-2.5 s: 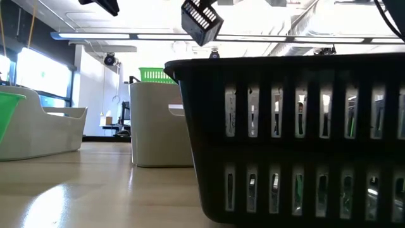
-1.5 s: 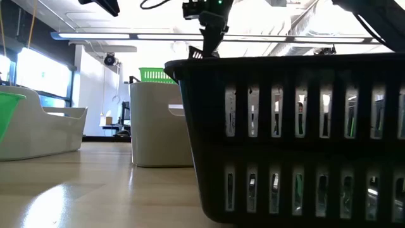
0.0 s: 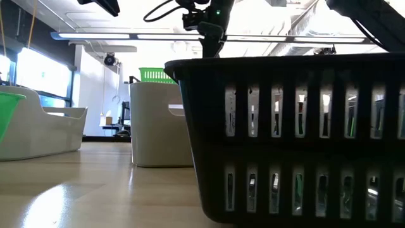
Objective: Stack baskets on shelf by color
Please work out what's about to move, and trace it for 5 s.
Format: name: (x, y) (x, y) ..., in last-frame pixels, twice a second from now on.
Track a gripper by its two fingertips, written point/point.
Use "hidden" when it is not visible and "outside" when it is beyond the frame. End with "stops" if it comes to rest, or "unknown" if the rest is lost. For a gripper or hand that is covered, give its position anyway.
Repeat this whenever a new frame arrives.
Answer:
white plastic bin with handles: (35, 124) (35, 124) (35, 124) (35, 124) (35, 124) (35, 124) (35, 124) (35, 124) (37, 124) (46, 122) (52, 66)
robot's left gripper: (117, 16)/(119, 13) (117, 16)/(119, 13) (115, 15)/(117, 13) (89, 23)/(88, 20) (23, 14)/(17, 7) outside outside outside outside outside (17, 76)/(17, 76)
robot's right gripper: (204, 69)/(205, 69) (195, 66)/(196, 67) (195, 49)/(197, 52) (200, 33)/(203, 36) (200, 19)/(203, 23) outside/(191, 6) outside/(190, 5) outside/(190, 5) outside/(190, 5) outside/(189, 0) outside

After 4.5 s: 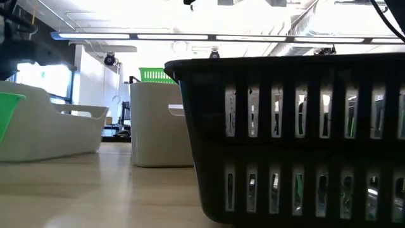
white plastic bin with handles: (46, 122) (52, 66) (68, 37) (111, 29) (117, 30) (124, 31) (132, 29) (139, 31) (157, 26) (159, 28) (161, 30)
robot's left gripper: outside (17, 76)/(17, 76) (47, 51)/(48, 51) (90, 44)/(90, 44) (92, 43)/(92, 43) (97, 45)/(97, 45) (109, 43)/(109, 43) (119, 45)/(119, 45) (135, 43)/(135, 43) (138, 43)/(138, 43) (134, 47)/(144, 43)
robot's right gripper: outside/(189, 0) outside outside outside outside outside outside outside outside (158, 1)/(158, 2) (158, 3)/(158, 3)

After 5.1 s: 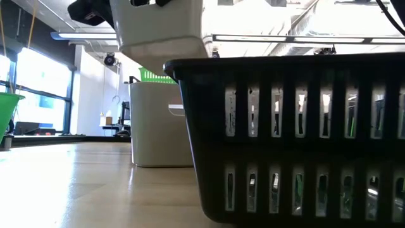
white plastic bin with handles: (161, 30) (171, 27) (187, 15) (215, 6) (243, 12) (255, 27) (256, 46) (256, 53) (256, 62) (256, 70) (256, 73)
robot's left gripper: (135, 47)/(145, 42) (134, 28)/(142, 22) (127, 9)/(131, 2) (128, 9)/(131, 2) (131, 19)/(135, 14) (130, 28)/(136, 24) stops
robot's right gripper: (161, 5)/(161, 5) (175, 6)/(175, 6) outside outside (250, 1)/(250, 1) (262, 23)/(262, 23) (264, 39)/(264, 39) (263, 47)/(263, 47) (263, 50)/(263, 50) (266, 50)/(263, 51) (271, 36)/(270, 39)

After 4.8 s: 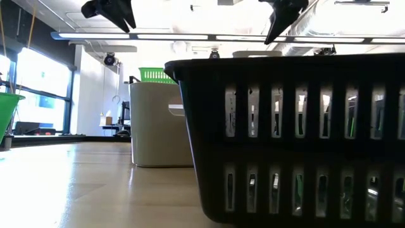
black slotted basket: (304, 139) (304, 139) (304, 139) (304, 139) (304, 139) (304, 139) (304, 139) (304, 139) (304, 139) (323, 138) (347, 138)
robot's left gripper: (129, 31)/(135, 28) (132, 26)/(136, 21) outside outside outside outside (249, 14)/outside (241, 57)/(245, 35) (214, 94)/(236, 72) (204, 137)/(226, 123) (225, 134)/(249, 117)
robot's right gripper: (268, 43)/(267, 44) (272, 27)/(272, 32) (275, 8)/(278, 15) (276, 1)/(280, 8) (276, 4)/(281, 10) (278, 6)/(282, 12) (276, 6)/(281, 12) (272, 16)/(278, 21) (275, 22)/(280, 27) stops

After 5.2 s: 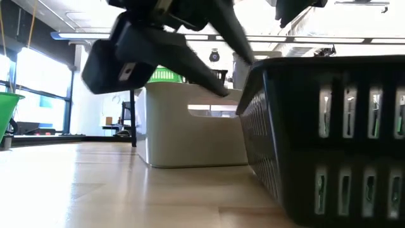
black slotted basket: (354, 139) (354, 139) (333, 136) (285, 94) (272, 1) (231, 2) (211, 11) (198, 22) (196, 26) (198, 33) (206, 53)
robot's left gripper: (252, 117)/(277, 97) (253, 133)/(278, 115) (257, 159)/(284, 143) (262, 144)/(265, 142) outside (222, 1)/(222, 0) (199, 13)/(200, 12) (177, 30)/(177, 30) (174, 12)/(174, 12) (182, 34)/(183, 34) (187, 55)/(187, 54)
robot's right gripper: (277, 21)/(282, 26) (277, 21)/(282, 26) (277, 21)/(282, 26) (277, 21)/(282, 26) (285, 4)/(288, 11) outside outside (275, 6)/(280, 8) (275, 19)/(281, 21) stops

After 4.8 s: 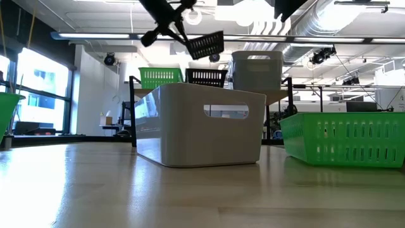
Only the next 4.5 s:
black slotted basket: (206, 45) (206, 64) (204, 70) (204, 71) (204, 71) (204, 71) (204, 71) (204, 72) (202, 78) (202, 78)
robot's left gripper: (188, 46)/(188, 45) (188, 61)/(188, 61) (186, 64)/(188, 63) (189, 61)/(192, 59) (188, 59)/(191, 57) (185, 50)/(188, 48) (192, 47)/(195, 44) (191, 60)/(194, 58) (192, 57)/(195, 55) (182, 28)/(185, 25)
robot's right gripper: (276, 20)/(281, 21) (278, 20)/(283, 22) (278, 21)/(284, 22) (281, 22)/(287, 23) (284, 23)/(289, 24) (285, 23)/(290, 24) (285, 23)/(290, 24) (285, 23)/(290, 24) (285, 23)/(290, 24) (296, 14)/(299, 19)

